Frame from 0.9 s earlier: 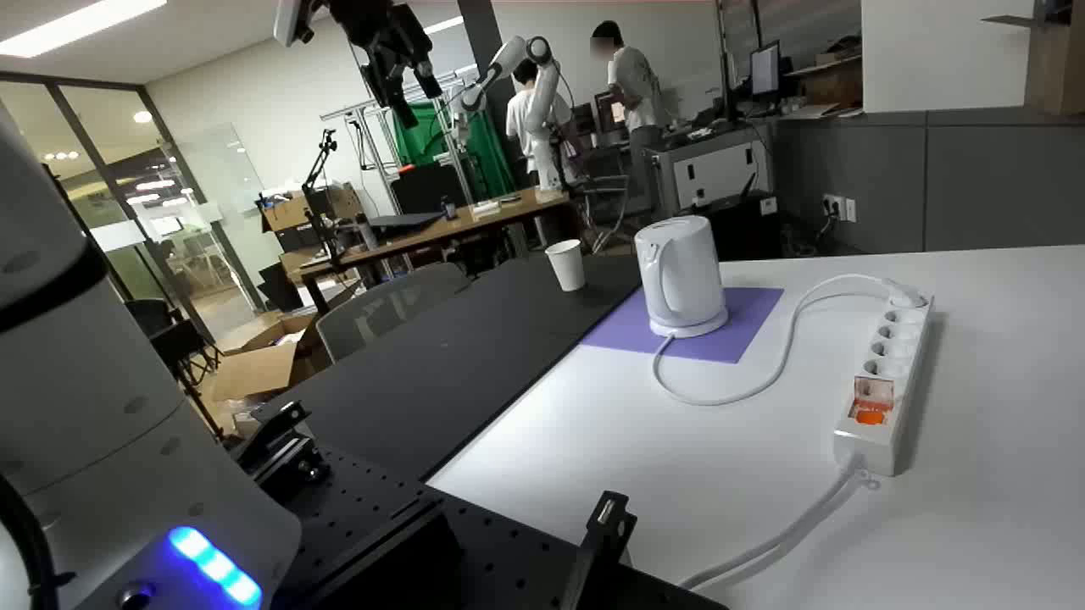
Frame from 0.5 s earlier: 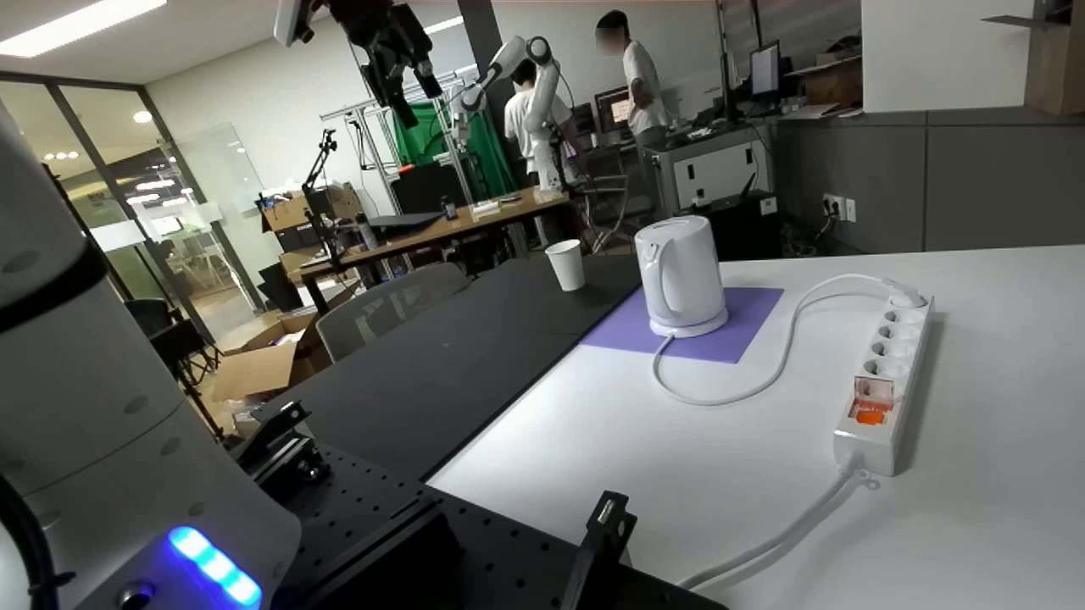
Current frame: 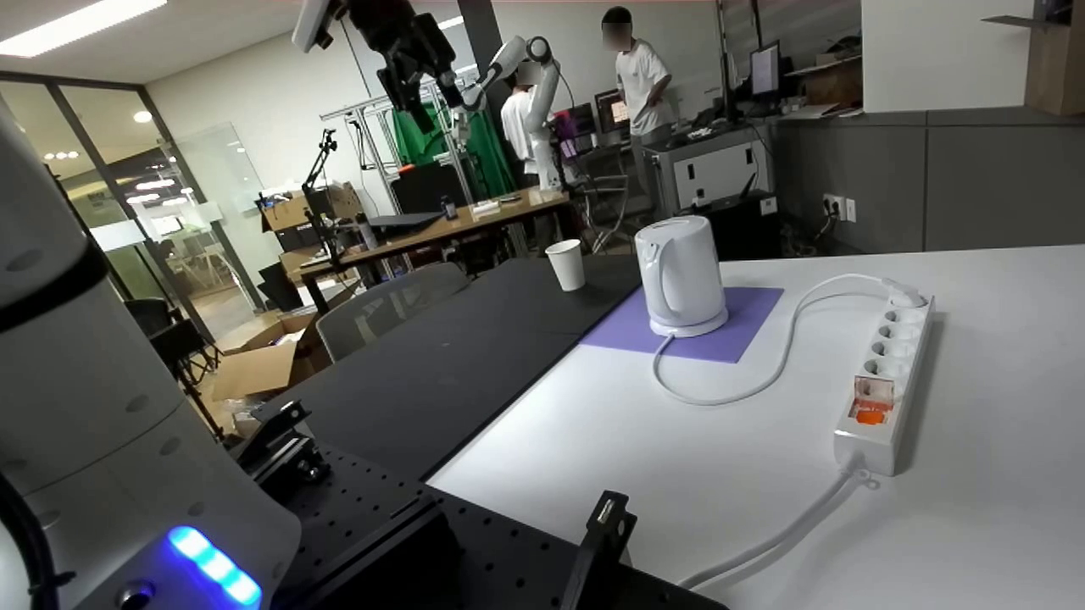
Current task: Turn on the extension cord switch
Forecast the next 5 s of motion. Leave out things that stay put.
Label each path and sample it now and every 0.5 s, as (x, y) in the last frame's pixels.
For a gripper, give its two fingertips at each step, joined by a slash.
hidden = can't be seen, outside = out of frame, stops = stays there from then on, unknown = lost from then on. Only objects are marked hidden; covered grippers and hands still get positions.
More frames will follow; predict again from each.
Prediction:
gripper: (457, 103)/(429, 128) (566, 169)/(543, 172) (644, 243)/(644, 243) (746, 297)/(745, 297) (772, 307)/(772, 307) (785, 313)/(785, 313) (844, 369)/(843, 369) (863, 393)/(862, 393) (867, 402)/(867, 402) (869, 401)/(869, 401) (862, 394)/(861, 394)

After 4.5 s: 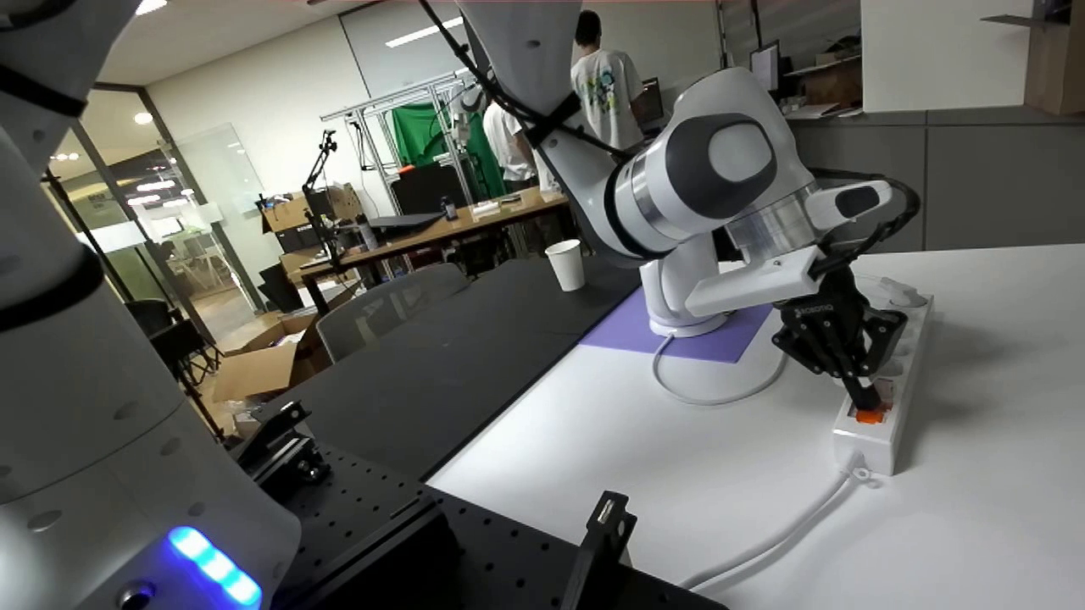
white power strip with orange switch: (887, 374) (886, 374) (885, 374) (885, 374) (886, 374) (895, 375) (909, 377) (910, 377) (903, 374) stops
gripper: (869, 401)/(868, 401) (862, 394)/(861, 394) (861, 397)/(860, 397) (858, 403)/(857, 403) (863, 410)/(862, 410) (878, 411)/(877, 411) (896, 416)/(895, 416) (903, 422)/(902, 421) (888, 415)/(887, 414) (827, 361)/(826, 361) (827, 296)/(826, 296)

